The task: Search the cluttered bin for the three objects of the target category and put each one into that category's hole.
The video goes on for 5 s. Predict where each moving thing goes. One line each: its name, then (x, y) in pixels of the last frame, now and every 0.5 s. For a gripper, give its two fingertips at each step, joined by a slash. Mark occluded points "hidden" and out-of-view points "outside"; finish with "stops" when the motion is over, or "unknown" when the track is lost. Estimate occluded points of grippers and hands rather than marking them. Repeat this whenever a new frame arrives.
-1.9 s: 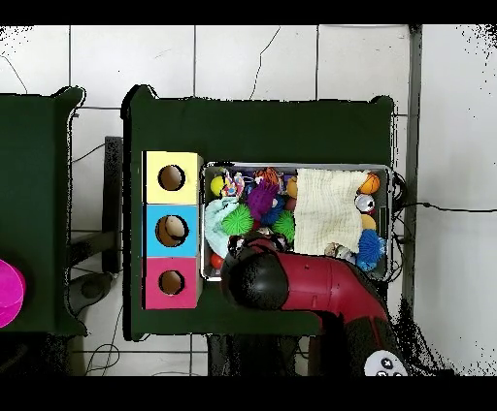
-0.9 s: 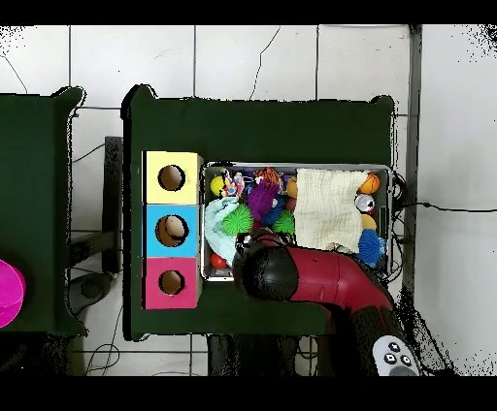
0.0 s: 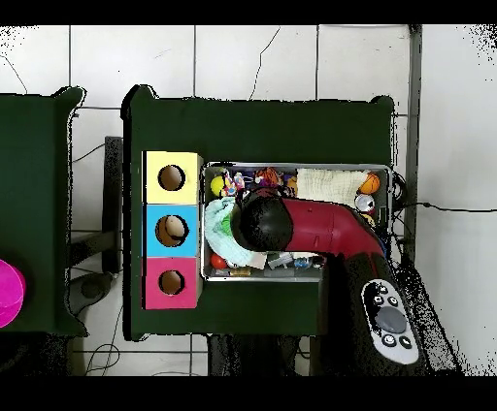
orange and black striped toy: (267, 177) hidden hidden hidden hidden hidden hidden hidden hidden (263, 163) (255, 142)
robot gripper: (246, 199)/(284, 201) (248, 181)/(285, 182) (252, 176)/(287, 179) (255, 176)/(287, 179) (255, 178)/(286, 181) (255, 178)/(286, 181) (258, 178)/(284, 181) (262, 177)/(280, 181) (261, 174)/(278, 177) (254, 161)/(272, 165) (245, 142)/(264, 148)

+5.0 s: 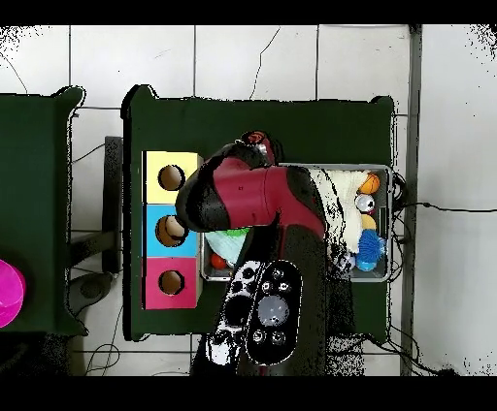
orange and black striped toy: (254, 140) hidden hidden hidden (196, 264) (184, 277) (175, 288) (174, 287) (171, 285) stops
robot gripper: (245, 140)/(263, 146) (250, 167)/(269, 172) (246, 200)/(265, 205) (227, 236)/(246, 241) (199, 256)/(217, 262) (175, 275)/(193, 283) (166, 285)/(183, 293) (166, 285)/(183, 292) (162, 284)/(179, 292) stops

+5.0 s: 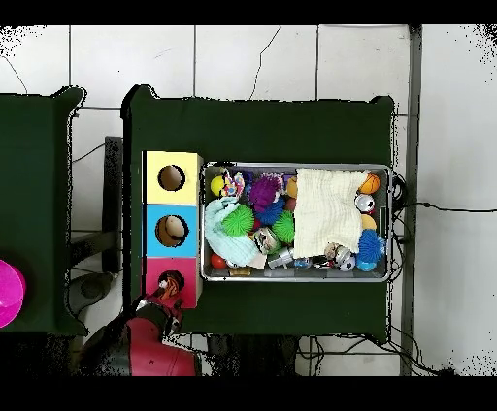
robot gripper: (161, 284)/(179, 292) (147, 298)/(176, 313) (137, 308)/(173, 324) (143, 301)/(178, 315) (168, 275)/(203, 289) (193, 253)/(228, 268) (211, 230)/(245, 244) (225, 216)/(259, 227) (234, 204)/(268, 214) (241, 193)/(275, 202) (249, 186)/(281, 194)

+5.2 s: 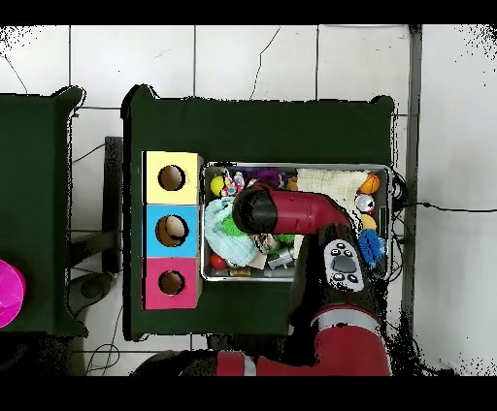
robot gripper: (252, 185)/(283, 192) (254, 180)/(279, 187) (246, 168)/(265, 173) (247, 163)/(265, 167) (249, 168)/(267, 173) (251, 173)/(271, 178) (256, 167)/(284, 175) (257, 163)/(290, 173) (255, 166)/(290, 176) (258, 172)/(292, 181) (267, 178)/(299, 187)

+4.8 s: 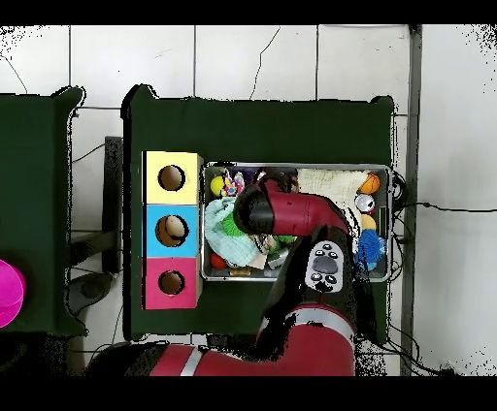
blonde doll in purple outfit: (293, 184) (294, 183) (296, 183) (297, 182) hidden hidden (302, 182) stops
robot gripper: (262, 175)/(295, 184) (272, 180)/(302, 190) (280, 185)/(309, 195) (284, 185)/(312, 196) (287, 192)/(315, 204) (292, 197)/(320, 209) (298, 195)/(325, 207) (301, 193)/(327, 204) (301, 192)/(327, 203) (297, 193)/(324, 201) (295, 194)/(323, 199)

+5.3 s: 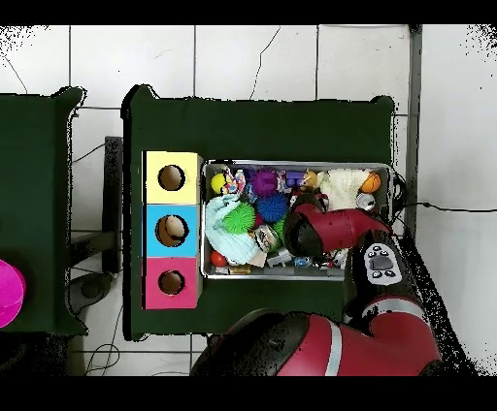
robot gripper: (294, 195)/(322, 199) (293, 196)/(322, 199) (293, 196)/(322, 198) (294, 195)/(323, 196) (294, 194)/(323, 195) (293, 193)/(322, 196) (291, 191)/(320, 196) (293, 188)/(322, 195) (296, 190)/(324, 197) (297, 191)/(325, 199) (294, 185)/(323, 194)

